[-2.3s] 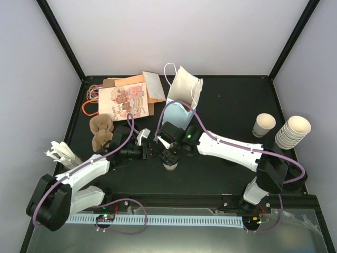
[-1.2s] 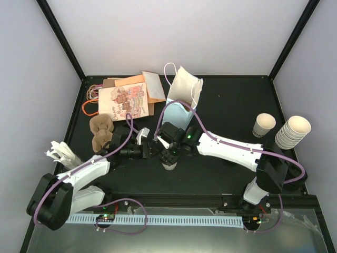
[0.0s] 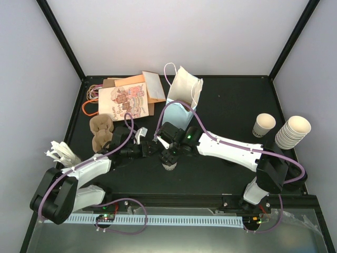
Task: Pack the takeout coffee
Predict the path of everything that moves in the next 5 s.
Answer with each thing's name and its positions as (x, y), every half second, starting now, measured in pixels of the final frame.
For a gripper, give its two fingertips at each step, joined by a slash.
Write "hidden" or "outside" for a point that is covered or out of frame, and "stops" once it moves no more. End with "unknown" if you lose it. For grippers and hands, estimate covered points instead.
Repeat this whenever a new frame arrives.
left gripper: (161, 147)/(161, 152) (161, 147)/(161, 153) (161, 147)/(161, 153) (161, 148)/(161, 153) (162, 147)/(162, 153) (165, 146)/(164, 151) (166, 146)/(164, 151) (165, 146)/(164, 151) (161, 143)/(161, 149) (158, 154)/(157, 158) (156, 155)/(156, 159)

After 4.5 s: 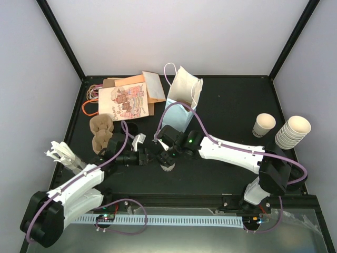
left gripper: (157, 155)/(157, 159) (156, 155)/(156, 159) (155, 154)/(155, 159) (156, 154)/(156, 158) (157, 153)/(157, 157) (158, 151)/(157, 156) (159, 148)/(159, 154) (161, 149)/(161, 154) stops
right gripper: (161, 155)/(170, 164) (161, 155)/(170, 164) (161, 155)/(170, 164) (161, 155)/(170, 164) (161, 155)/(170, 164) (161, 155)/(170, 164) (161, 155)/(170, 164) (160, 156)/(169, 165) (158, 158)/(168, 169) (163, 156)/(172, 169) (169, 156)/(176, 168)

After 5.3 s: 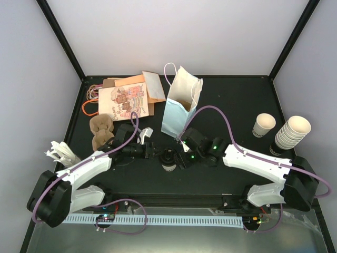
right gripper: (174, 155)/(179, 167) (173, 155)/(179, 167) (177, 156)/(182, 168) (177, 159)/(180, 168) (177, 156)/(179, 165) (176, 154)/(178, 162) (179, 152)/(180, 160) (182, 149)/(183, 156) stops

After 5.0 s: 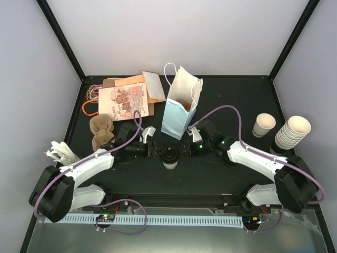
left gripper: (165, 149)/(164, 153) (165, 147)/(164, 152) (164, 145)/(163, 151) (160, 144)/(159, 150) (155, 142)/(152, 147) (150, 140)/(147, 146) (147, 139)/(143, 145) stops
right gripper: (180, 148)/(181, 154) (181, 146)/(183, 152) (184, 144)/(186, 151) (185, 143)/(187, 151) (181, 142)/(185, 152) (173, 146)/(179, 157) (162, 154)/(171, 166) (159, 156)/(169, 168) stops

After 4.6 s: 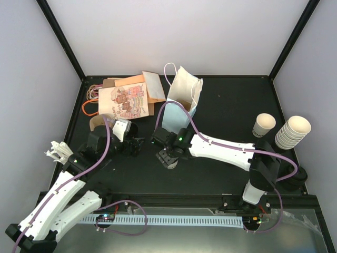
white coffee cup with black lid: (170, 157) (170, 157) (170, 157) (170, 156) (170, 148) (178, 123) (201, 103) (210, 104) (210, 105) (211, 105) (207, 105)
light blue paper bag: (181, 104) (181, 104) (181, 104) (181, 104) (181, 104) (181, 104) (181, 104) (181, 104) (181, 105) (179, 109) (172, 122)
brown pulp cup carrier: (180, 114) (180, 114) (180, 114) (180, 114) (180, 114) (180, 114) (180, 114) (180, 114) (180, 115) (177, 119) (170, 132)
left gripper: (145, 139)/(142, 145) (145, 139)/(142, 145) (145, 138)/(142, 145) (144, 138)/(141, 144) (145, 135)/(142, 142) (153, 122)/(151, 129) (171, 98)/(169, 104) (177, 92)/(174, 98) (177, 94)/(174, 101) (172, 100)/(169, 107) (162, 116)/(158, 122)
right gripper: (157, 155)/(167, 168) (157, 155)/(167, 167) (157, 155)/(168, 167) (159, 154)/(169, 165) (163, 145)/(171, 157) (178, 117)/(182, 133) (203, 98)/(204, 114) (212, 98)/(213, 115) (212, 100)/(213, 116) (212, 100)/(214, 117) (210, 99)/(211, 116)

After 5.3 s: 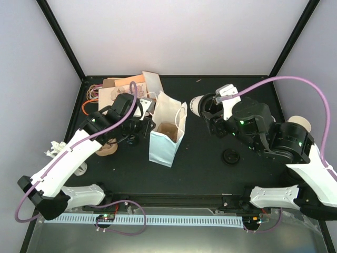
white coffee cup with black lid: (203, 105) (200, 104) (201, 104) (203, 103) (200, 109) (187, 126) (177, 142) (176, 144) (176, 149) (178, 152) (179, 153)
light blue paper bag: (167, 129) (168, 129) (167, 130) (166, 134) (165, 140) (167, 139) (168, 139) (169, 141) (170, 143) (174, 147) (176, 149)
brown pulp cup carrier: (166, 139) (166, 139) (165, 139) (164, 142) (163, 146) (164, 145) (165, 144) (166, 145) (168, 147) (170, 149) (171, 149)
left gripper: (156, 124)/(152, 130) (162, 122)/(158, 130) (161, 118)/(157, 126) (159, 118)/(155, 126) (158, 125)/(152, 132) (160, 127)/(154, 134) (162, 130)/(156, 135) (163, 133)/(158, 138) (164, 134)/(158, 140) stops
right gripper: (205, 100)/(206, 116) (202, 98)/(203, 115) (203, 98)/(204, 115) (205, 97)/(206, 114) (202, 103)/(204, 119) (189, 119)/(193, 136) (178, 134)/(183, 150) (177, 137)/(182, 152) (177, 142)/(182, 157) (178, 145)/(183, 159) (179, 147)/(183, 161)

